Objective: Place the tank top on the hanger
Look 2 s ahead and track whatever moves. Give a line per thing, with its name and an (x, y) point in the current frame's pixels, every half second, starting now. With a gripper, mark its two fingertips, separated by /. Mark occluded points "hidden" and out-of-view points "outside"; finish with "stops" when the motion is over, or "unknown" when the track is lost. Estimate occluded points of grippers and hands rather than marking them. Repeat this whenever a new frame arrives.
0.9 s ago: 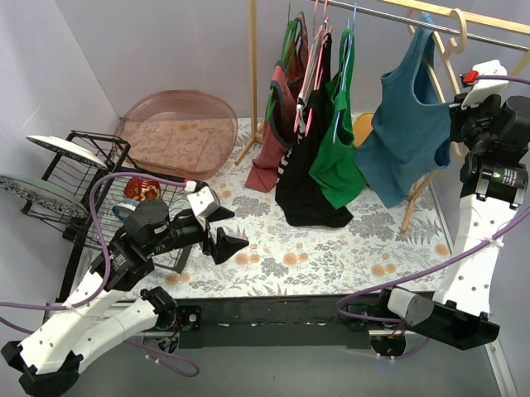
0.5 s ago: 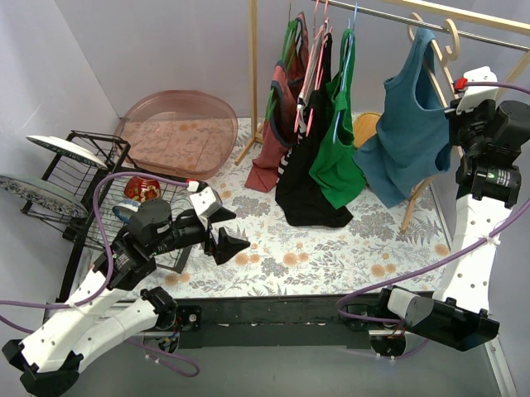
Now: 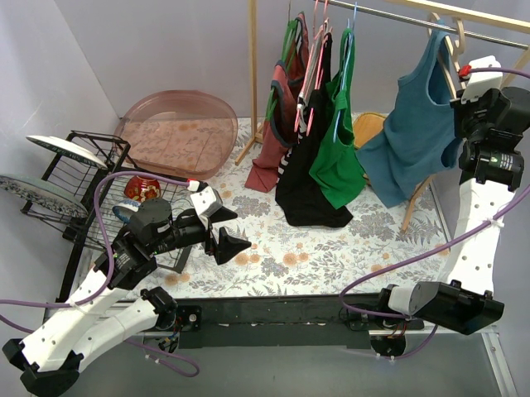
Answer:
blue tank top: (412, 131) (403, 139) (403, 136) stops
cream wooden hanger: (449, 79) (428, 93) stops
robot's left gripper: (238, 215)/(252, 242) (238, 216)/(252, 243) (221, 193)/(244, 217) (175, 172)/(203, 191) (172, 176)/(201, 193)
robot's right gripper: (465, 108)/(467, 108) (451, 117)/(476, 110) (439, 138)/(490, 128) (491, 145)/outside (501, 148)/outside

